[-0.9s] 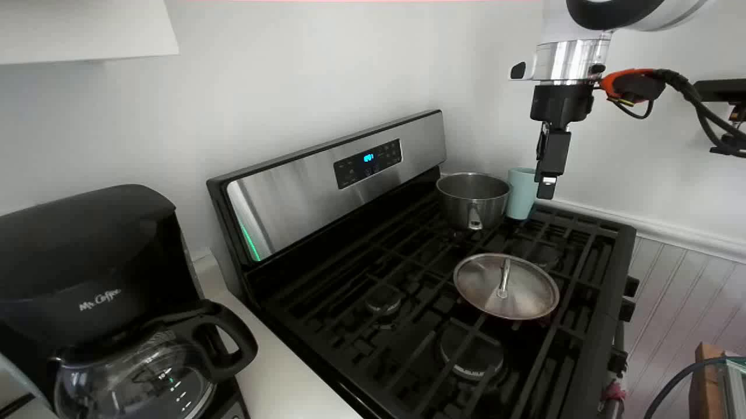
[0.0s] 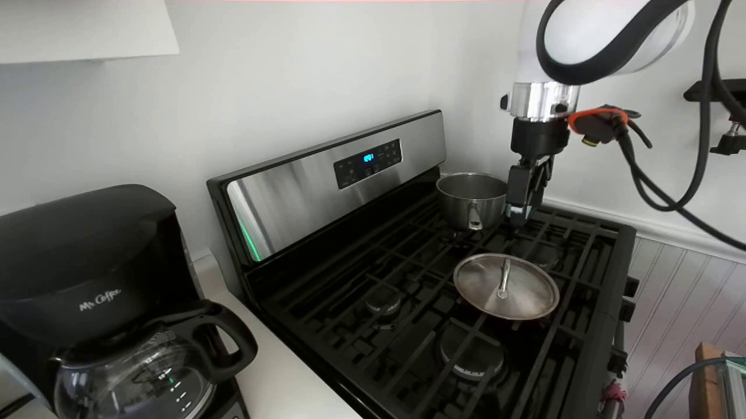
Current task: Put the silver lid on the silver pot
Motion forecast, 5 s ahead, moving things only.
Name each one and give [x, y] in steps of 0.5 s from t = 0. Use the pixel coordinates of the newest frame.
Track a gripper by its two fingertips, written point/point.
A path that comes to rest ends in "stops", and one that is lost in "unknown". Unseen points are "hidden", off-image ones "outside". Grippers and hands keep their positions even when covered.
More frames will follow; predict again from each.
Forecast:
silver pot lid: [506, 286] [506, 286] [506, 286] [506, 286] [503, 287] [501, 287] [486, 276] [468, 260] [456, 216] [461, 182] [467, 171]
gripper: [535, 205]/[518, 223] [540, 229]/[515, 248] [547, 237]/[512, 253] [539, 254]/[494, 262] [528, 264]/[488, 268] [508, 272]/[493, 274] [494, 266]/[487, 267] [473, 251]/[467, 253] [457, 198]/[452, 200] [477, 158]/[472, 159] [476, 158]/[470, 158]

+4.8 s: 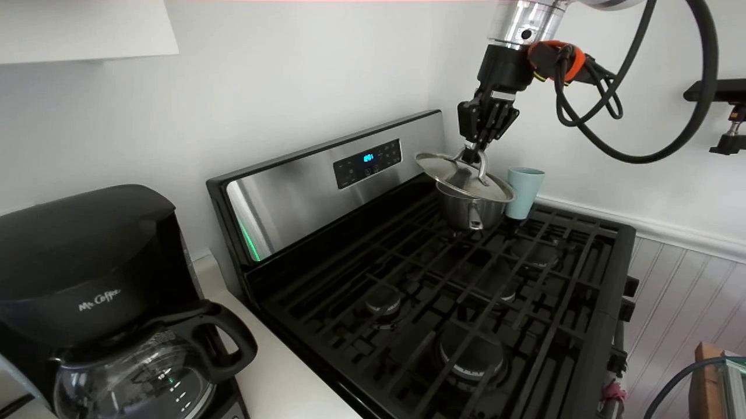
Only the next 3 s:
silver pot lid: [465, 177] [469, 162] [475, 163] [480, 169] [478, 179] stops
gripper: [474, 162]/[469, 162] [479, 149]/[474, 149] [478, 156]/[473, 156] [490, 158]/[484, 158] [485, 166]/[480, 167] [481, 170]/[476, 170] [486, 174]/[480, 175]

